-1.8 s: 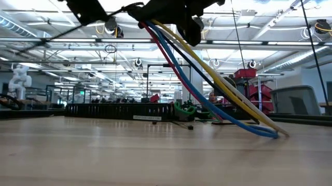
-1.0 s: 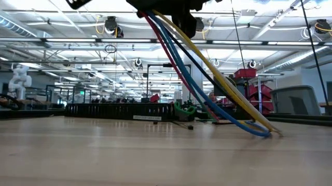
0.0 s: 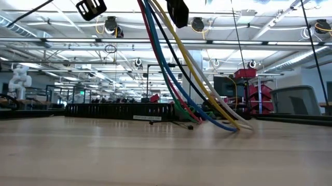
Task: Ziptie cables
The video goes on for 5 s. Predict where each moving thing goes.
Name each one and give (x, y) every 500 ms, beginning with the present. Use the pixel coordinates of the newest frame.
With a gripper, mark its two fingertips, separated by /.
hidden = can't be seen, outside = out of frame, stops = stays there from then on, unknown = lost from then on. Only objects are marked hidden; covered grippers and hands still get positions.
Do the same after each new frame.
multicolored cable bundle: (180, 70) (177, 70) (175, 69) (174, 69) (173, 69) (172, 69) (172, 69) (171, 69) (170, 70) (156, 84) (146, 92)
long black zip tie: (52, 1) (72, 13) (84, 24) (99, 32) (101, 31) (101, 32) (102, 32) (99, 31) (98, 30) (92, 36) (91, 40)
robot's left gripper: outside (103, 2)/(103, 2) outside outside outside outside outside outside outside outside (112, 10)/(112, 8)
robot's right gripper: outside outside outside outside outside outside outside outside outside (138, 15)/(145, 26) outside

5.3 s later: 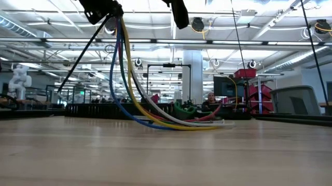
multicolored cable bundle: (144, 91) (148, 90) (148, 88) (145, 84) (142, 79) (145, 74) (134, 80) (118, 94) (99, 113) (88, 125) (87, 125)
long black zip tie: (93, 40) (101, 39) (123, 18) (120, 30) (109, 47) (105, 41) (109, 50) (96, 81) (73, 126) (63, 148) (73, 139)
thin black zip tie 2: (166, 122) (166, 122) (166, 122) (160, 121) (154, 121) (154, 121) (154, 121) hidden hidden hidden hidden
robot's left gripper: (117, 12)/(117, 10) (127, 6)/(126, 4) (130, 3)/(130, 2) outside outside outside outside outside outside (40, 36)/(56, 13) outside
robot's right gripper: outside outside outside (137, 18)/(137, 18) (133, 0)/(133, 1) outside/(138, 6) outside/(141, 11) outside/(138, 3) (184, 49)/(190, 53) (232, 84)/(232, 80) (233, 95)/(231, 90)

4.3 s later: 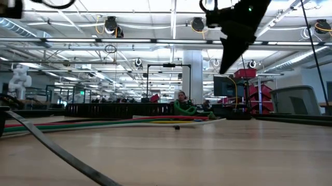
multicolored cable bundle: (88, 125) (87, 125) (86, 125) (86, 125) (80, 124) (80, 124) (80, 124) (83, 124) (92, 107) (121, 89) (163, 80)
long black zip tie: (60, 152) (69, 143) (79, 133) (88, 123) (54, 129) (54, 129) (54, 129) (61, 136) (70, 87) (99, 50) (143, 43)
thin black zip tie 1: (174, 124) (174, 124) (174, 124) (174, 124) (174, 124) (174, 124) (174, 124) (174, 124) (178, 124) (195, 123) (217, 122)
robot's left gripper: (43, 3)/outside outside/(32, 55) outside outside outside outside outside outside outside (64, 38)/(64, 38) (125, 27)/(125, 27)
robot's right gripper: (221, 73)/(224, 71) (238, 94)/(235, 89) (229, 93)/(227, 89) (234, 95)/(230, 92) (234, 95)/(230, 92) (232, 95)/(229, 92) (232, 95)/(229, 93) (233, 95)/(231, 94) (211, 59)/(209, 65) outside/(186, 15) (171, 12)/(171, 28)

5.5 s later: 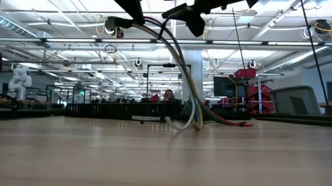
multicolored cable bundle: (183, 72) (200, 70) (205, 70) (201, 70) (198, 69) (187, 69) (174, 64) (164, 55) (158, 53) (165, 57) (184, 56)
long black zip tie: (167, 23) (185, 23) (206, 24) (213, 25) (215, 19) (180, 22) hidden hidden hidden (154, 4) (166, 2)
thin black zip tie 1: (218, 122) (218, 122) (218, 122) (218, 122) (218, 122) (217, 123) (214, 123) (211, 123) stops
robot's left gripper: (142, 23)/(142, 23) (156, 14)/(156, 14) (160, 10)/(160, 10) (163, 10)/(163, 10) (159, 14)/(159, 14) (149, 24)/(149, 24) outside outside outside outside outside
robot's right gripper: outside/(163, 16) (164, 5)/(164, 19) (167, 15)/(168, 25) (167, 20)/(168, 27) (168, 13)/(169, 20) outside/(169, 11) outside/(167, 8) outside outside outside outside

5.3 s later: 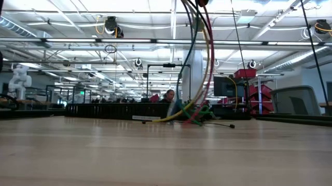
multicolored cable bundle: (196, 56) (209, 56) (199, 57) (190, 58) (190, 59) (193, 60) (193, 61) (199, 59) (201, 58) (194, 57) (190, 53)
long black zip tie: hidden hidden hidden (193, 4) (199, 4) (189, 3) (178, 5) (182, 11) (188, 10) (191, 6) (193, 4)
robot's left gripper: outside outside outside outside outside outside (165, 2)/(165, 2) outside outside outside outside
robot's right gripper: outside outside outside/(175, 1) outside outside outside outside outside outside/(178, 2) (179, 4)/(180, 5) (180, 5)/(181, 6)

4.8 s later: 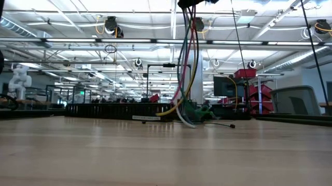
multicolored cable bundle: (188, 56) (195, 49) (202, 49) (169, 59) (192, 72) (233, 88) hidden (215, 125) (197, 127) (205, 126) (205, 121)
long black zip tie: (193, 4) hidden (198, 4) (171, 25) (205, 40) (259, 44) hidden (145, 125) (99, 130) (131, 126) (135, 122)
robot's left gripper: outside outside outside outside (142, 25)/(142, 25) outside outside (83, 124)/(83, 124) (90, 125)/(89, 125) (103, 123)/(93, 119) (133, 77)/(130, 67)
robot's right gripper: (180, 5)/(181, 6) (180, 5)/(181, 6) outside outside (231, 11)/(232, 15) (269, 16)/(272, 15) (265, 6)/(267, 9) (240, 16)/(245, 18) (244, 23)/(248, 23) (249, 25)/(251, 24) (255, 29)/(257, 27)

